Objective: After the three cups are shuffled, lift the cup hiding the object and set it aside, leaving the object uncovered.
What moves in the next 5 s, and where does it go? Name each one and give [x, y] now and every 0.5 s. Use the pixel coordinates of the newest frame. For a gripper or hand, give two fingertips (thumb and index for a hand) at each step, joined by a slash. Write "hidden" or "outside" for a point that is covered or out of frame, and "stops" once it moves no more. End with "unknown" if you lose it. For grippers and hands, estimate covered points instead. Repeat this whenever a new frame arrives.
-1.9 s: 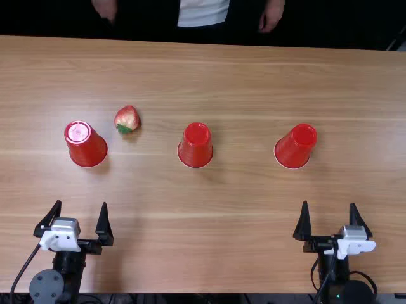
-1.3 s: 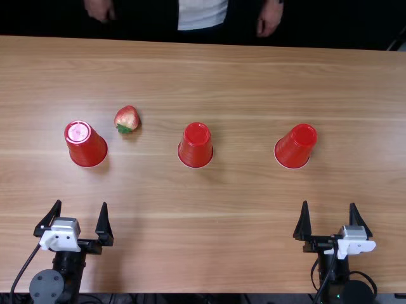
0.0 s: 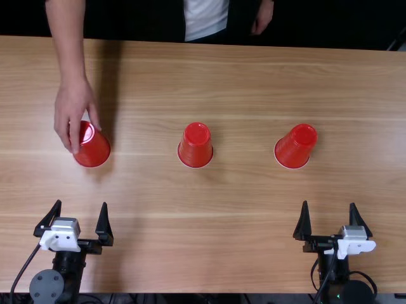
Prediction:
red plastic cup: [89, 144] [93, 153] [206, 175] [269, 176] [279, 162] [290, 147] stops
red plastic cup: [195, 146] [195, 146] [195, 146] [195, 146] [195, 146] [195, 146] [149, 142] [99, 139] [94, 138] stops
red plastic cup: [296, 146] [296, 146] [214, 119] [159, 113] [134, 126] [110, 139] [149, 143] [192, 145] stops
hand on the left: [99, 129]/[75, 153] [101, 117]/[90, 141] [195, 144]/[207, 162] [219, 136]/[235, 153] [182, 99]/[187, 117] [145, 61]/[140, 81] [156, 87]/[161, 105] [170, 118]/[187, 134] [155, 89]/[166, 101] [138, 56]/[141, 63] [140, 29]/[137, 34]
hand on the right: [252, 32]/[256, 34] [281, 95]/[293, 116] [220, 91]/[215, 107] [202, 76]/[191, 89] [226, 66]/[222, 80] [250, 56]/[254, 72] [182, 74]/[176, 92] [107, 94]/[91, 115] [160, 72]/[149, 87] [223, 46]/[216, 55] [281, 33]/[278, 38]

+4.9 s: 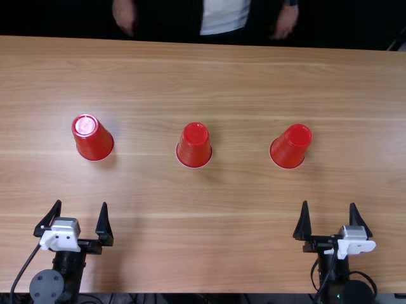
hand on the left: [134, 30]/[131, 36] [168, 20]/[164, 26] [158, 23]/[155, 29] [156, 25]/[153, 31] [169, 28]/[166, 34] [174, 30]/[170, 36] [178, 32]/[175, 38] [181, 34]/[178, 40] [181, 35]/[178, 41] stops
hand on the right: [275, 34]/[273, 38] [306, 32]/[304, 35] [291, 26]/[290, 29] [290, 24]/[288, 27] [301, 27]/[299, 30] [306, 27]/[304, 31] [311, 28]/[308, 31] [313, 29]/[311, 32] [312, 30]/[310, 34] stops
robot's left gripper: [63, 200]/[106, 203] [63, 200]/[106, 203] [55, 201]/[101, 204] [30, 201]/[81, 198] [28, 204]/[80, 198] [27, 188]/[80, 181] [33, 179]/[84, 173] [34, 178]/[84, 172] stops
robot's right gripper: [306, 200]/[351, 202] [306, 201]/[351, 202] [316, 202]/[365, 203] [332, 200]/[387, 202] [332, 179]/[385, 181] [322, 153]/[371, 154] [308, 146]/[354, 144] [299, 133]/[342, 129] [289, 130]/[328, 126] [281, 137]/[317, 134] [274, 140]/[309, 137]

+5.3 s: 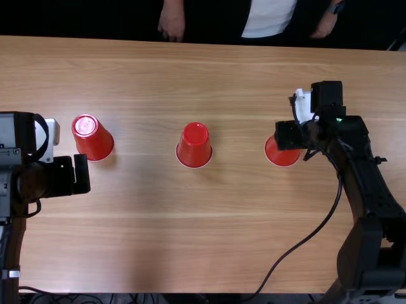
red plastic cup: [285, 144] [287, 145] [303, 127] [339, 168] [334, 184] [330, 185] stops
robot's left gripper: [36, 176]/[85, 170] [36, 176]/[85, 170] [36, 176]/[85, 170] [36, 177]/[85, 170] [36, 177]/[86, 171] [37, 179]/[86, 173] [35, 183]/[85, 177] [37, 199]/[86, 193] [35, 219]/[85, 213] [42, 241]/[90, 235] [47, 227]/[93, 223]
robot's right gripper: [274, 133]/[302, 130] [277, 136]/[299, 133] [297, 120]/[324, 117] [334, 158]/[360, 161] [328, 174]/[352, 177] [323, 173]/[354, 177] [337, 142]/[379, 146] [278, 153]/[319, 147] [283, 183]/[326, 177] [296, 219]/[342, 214] [316, 233]/[363, 237]

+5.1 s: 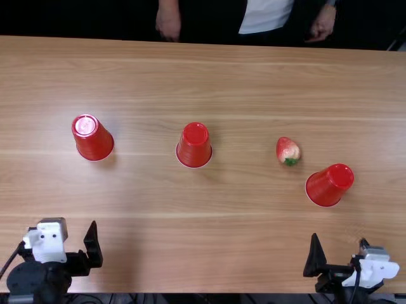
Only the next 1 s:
hand on the left: [179, 37]/[175, 43] [161, 38]/[157, 44] [140, 36]/[135, 42]
hand on the right: [313, 35]/[306, 42] [304, 39]/[320, 39] [275, 32]/[293, 37]
robot's left gripper: [49, 224]/[94, 222] [57, 212]/[100, 214] [55, 196]/[100, 199]
robot's right gripper: [315, 233]/[362, 237] [318, 217]/[367, 221] [316, 198]/[363, 202]

